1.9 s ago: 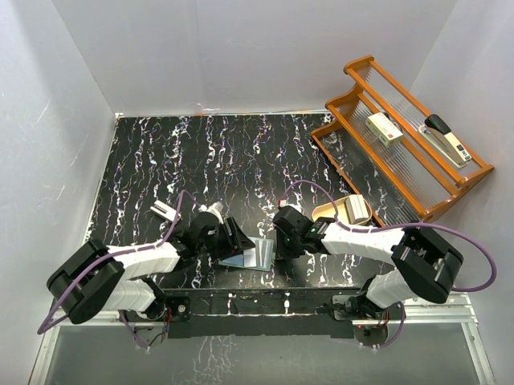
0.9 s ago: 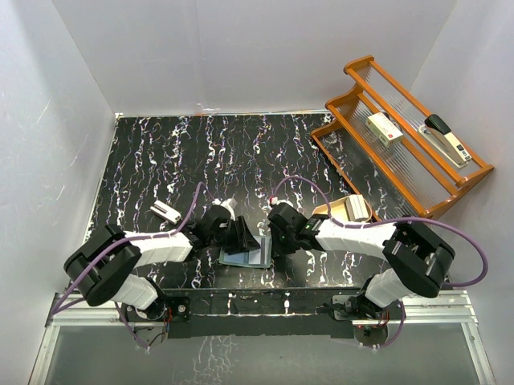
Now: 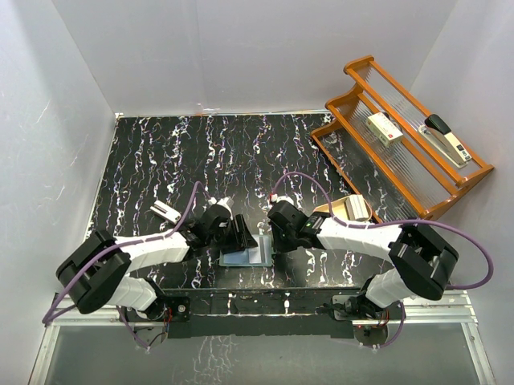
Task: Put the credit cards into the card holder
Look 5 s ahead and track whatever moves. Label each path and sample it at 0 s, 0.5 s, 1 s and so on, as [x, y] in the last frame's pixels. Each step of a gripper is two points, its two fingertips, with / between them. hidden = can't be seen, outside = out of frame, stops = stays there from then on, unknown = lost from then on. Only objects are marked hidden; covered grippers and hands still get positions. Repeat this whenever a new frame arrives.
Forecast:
robot's left gripper: [245, 247]/[257, 244] [251, 245]/[257, 244] [249, 244]/[258, 242] [252, 244]/[258, 243] [248, 241]/[259, 238] [224, 249]/[239, 245] [219, 258]/[234, 253] stops
robot's right gripper: [275, 249]/[277, 248] [274, 249]/[276, 249] [273, 249]/[276, 248] [273, 249]/[275, 248] [272, 244]/[281, 242] [291, 210]/[307, 207] [339, 195]/[357, 193] [345, 203]/[362, 200] [352, 204]/[365, 201] [352, 202]/[360, 200] [355, 199]/[358, 198]

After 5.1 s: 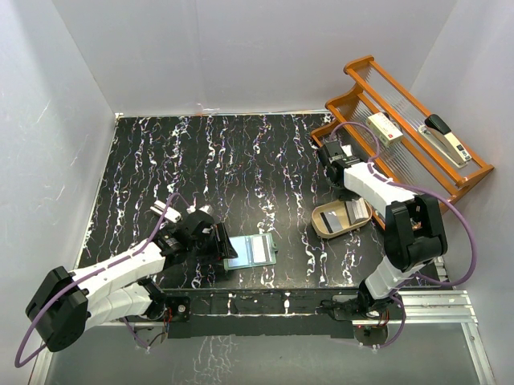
grey card with black stripe: [353, 211] [353, 211] [353, 211] [353, 211] [351, 210] [347, 207] [306, 217] [273, 234] [263, 246] [257, 250] [255, 252]
robot's left gripper: [221, 259]/[236, 255] [221, 260]/[236, 255] [220, 260]/[235, 256] [220, 260]/[235, 256] [220, 261]/[235, 257] [220, 260]/[233, 256] [227, 257]/[230, 256] [230, 259]/[231, 259] [231, 260]/[232, 260] [224, 261]/[226, 260] [224, 262]/[226, 262]
robot's right gripper: [352, 199]/[357, 198] [348, 201]/[361, 198] [352, 201]/[359, 200] [353, 201]/[358, 200] [353, 198]/[355, 197] [346, 198]/[348, 197] [306, 200]/[308, 200] [273, 221]/[275, 221] [263, 233]/[264, 233] [256, 237]/[257, 237] [257, 242]/[258, 242]

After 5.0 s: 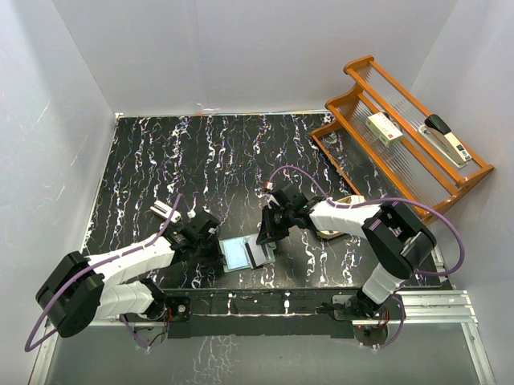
robot's left gripper: [224, 262]/[226, 262] [224, 262]/[226, 262] [224, 262]/[226, 262] [224, 262]/[226, 262] [224, 262]/[226, 262] [226, 262]/[228, 262] [229, 263]/[230, 262] [222, 258]/[227, 256] [228, 262]/[235, 258] stops
robot's right gripper: [257, 242]/[258, 242] [255, 241]/[257, 240] [252, 239]/[253, 239] [247, 236]/[249, 236] [243, 239]/[246, 239] [242, 240]/[252, 240] [237, 244]/[248, 245] [242, 244]/[256, 245] [238, 247]/[251, 247] [240, 248]/[250, 249] [248, 231]/[263, 229]

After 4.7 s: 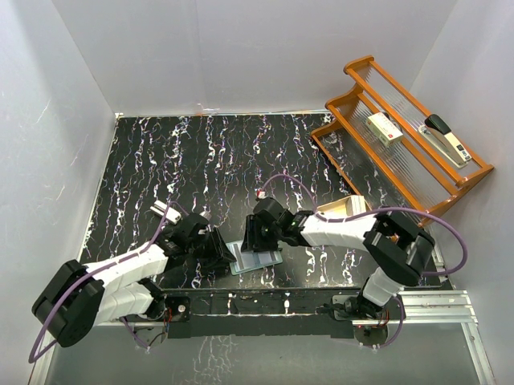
robot's left gripper: [228, 263]/[235, 259] [223, 262]/[235, 255] [227, 258]/[239, 250] [229, 256]/[241, 248] [235, 249]/[245, 241] [241, 246]/[251, 239] [241, 248]/[246, 244] [238, 250]/[241, 249] stops
robot's right gripper: [242, 249]/[254, 249] [260, 231]/[278, 228] [271, 240]/[287, 236] [278, 245]/[283, 244] [272, 247]/[275, 246] [261, 251]/[268, 250] [265, 249]/[270, 247] [260, 249]/[264, 248] [255, 250]/[260, 249] [252, 252]/[256, 252] [253, 250]/[261, 249]

